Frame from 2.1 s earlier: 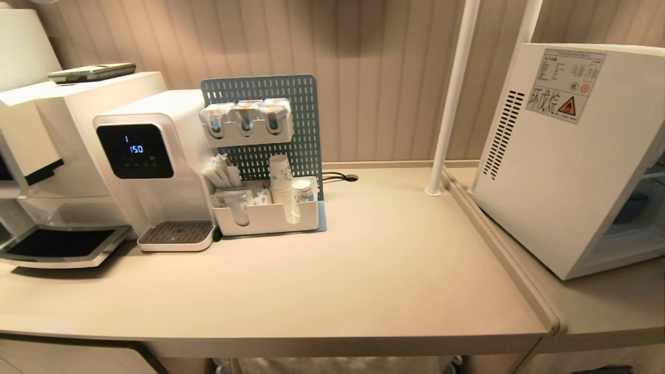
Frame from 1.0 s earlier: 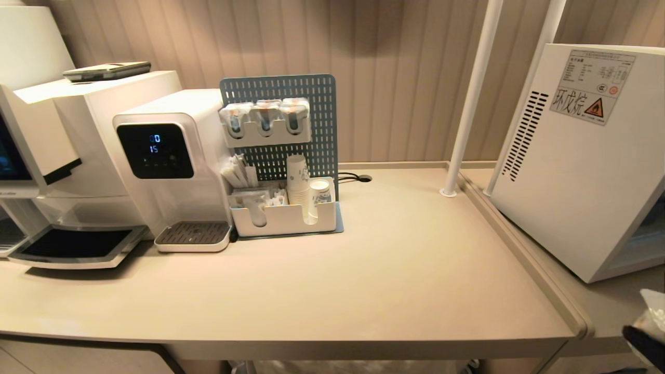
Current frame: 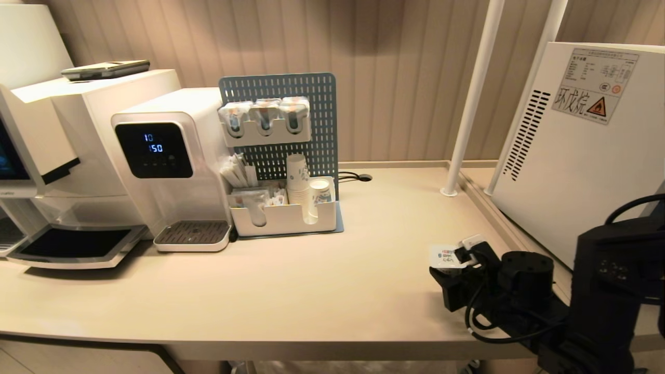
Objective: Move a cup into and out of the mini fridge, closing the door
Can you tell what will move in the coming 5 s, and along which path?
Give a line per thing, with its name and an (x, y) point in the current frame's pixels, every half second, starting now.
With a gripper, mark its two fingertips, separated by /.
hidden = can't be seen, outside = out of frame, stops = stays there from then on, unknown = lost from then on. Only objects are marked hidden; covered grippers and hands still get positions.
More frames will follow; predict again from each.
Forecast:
white yogurt cup with dark lettering: (449, 267) (435, 264) (428, 269) (423, 276) (418, 279) (418, 272) (421, 270) stops
robot's right gripper: (431, 268)/(446, 261) (419, 264)/(434, 259) (416, 265)/(431, 260) (409, 276)/(425, 271) (404, 285)/(419, 280) (408, 279)/(423, 275) (408, 280)/(427, 276) (406, 286)/(435, 279) (442, 301)/(468, 294) (528, 282)/(529, 282) outside

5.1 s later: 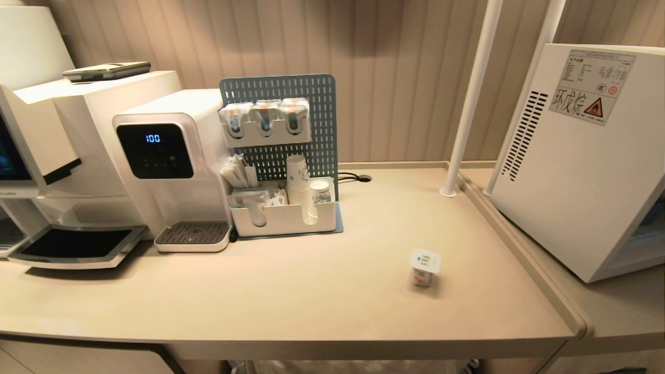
white yogurt cup with dark lettering: (424, 269) (424, 269) (421, 269) (394, 270) (348, 271) (302, 272) (263, 273) (249, 272) stops
yogurt cup with orange fruit label: hidden hidden hidden hidden (562, 220) (516, 219) (477, 218) (462, 218) stops
robot's right gripper: outside outside outside outside outside outside outside outside outside (618, 311)/(619, 311) (553, 287)/(560, 286)

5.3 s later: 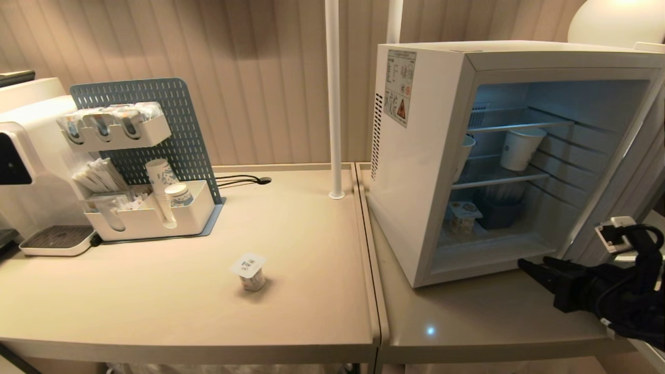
yogurt cup with orange fruit label: (462, 218) (462, 218) (462, 218) (462, 218) (464, 217) (466, 215) (480, 223) (502, 231) (570, 224) hidden hidden
robot's right gripper: (516, 261)/(541, 257) (472, 243)/(507, 239) (456, 231)/(494, 229) (447, 222)/(484, 221) (441, 219)/(478, 218) (446, 215)/(470, 214) (460, 223)/(474, 223) (478, 230)/(494, 230) (515, 227)/(534, 227) outside outside

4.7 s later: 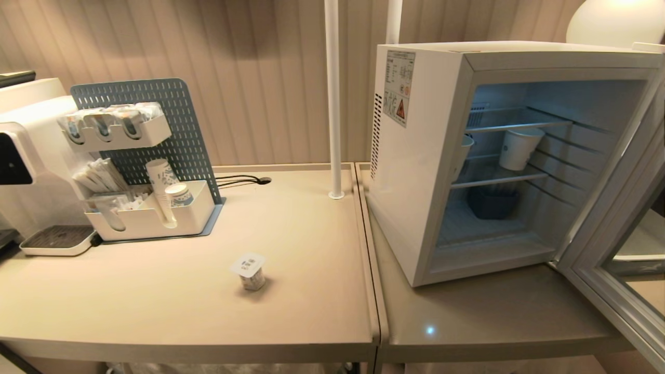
white yogurt cup with dark lettering: (249, 272) (249, 272) (250, 272) (259, 267) (298, 243) (333, 238) (368, 234) (386, 233) (398, 233) (411, 233) (412, 233)
yogurt cup with orange fruit label: hidden hidden hidden hidden hidden hidden hidden hidden hidden (655, 283) (587, 264)
robot's right gripper: outside outside outside outside outside outside outside outside outside (613, 288)/(637, 288) (514, 233)/(531, 233)

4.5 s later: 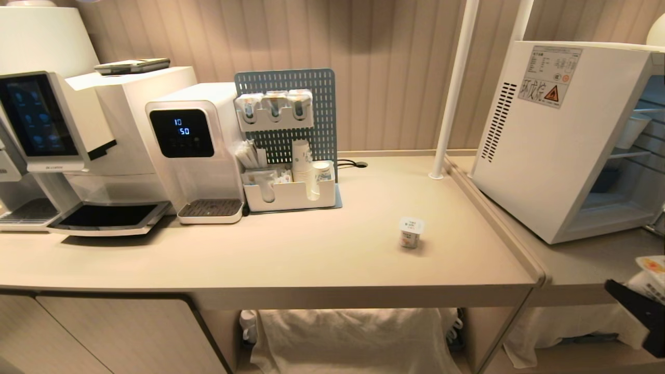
yogurt cup with orange fruit label: (655, 283) (582, 263) (510, 244) (482, 235) stops
robot's right gripper: (603, 283)/(627, 283) (509, 229)/(526, 229) (469, 223)/(483, 221) (470, 237)/(483, 235) (466, 235)/(491, 232) (466, 235)/(500, 232) (503, 229)/(539, 226) (610, 235)/(612, 235) outside outside outside

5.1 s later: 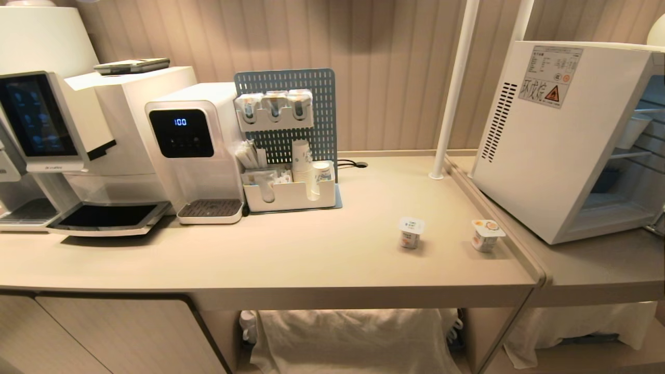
white yogurt cup with dark lettering: (412, 233) (407, 233) (402, 233) (363, 234) (324, 236) (285, 237) (245, 239) (209, 241) (180, 242) (154, 243) (135, 245)
yogurt cup with orange fruit label: (487, 235) (483, 235) (478, 236) (438, 237) (398, 239) (358, 240) (318, 241) (280, 242) (249, 243) (223, 245) (204, 246)

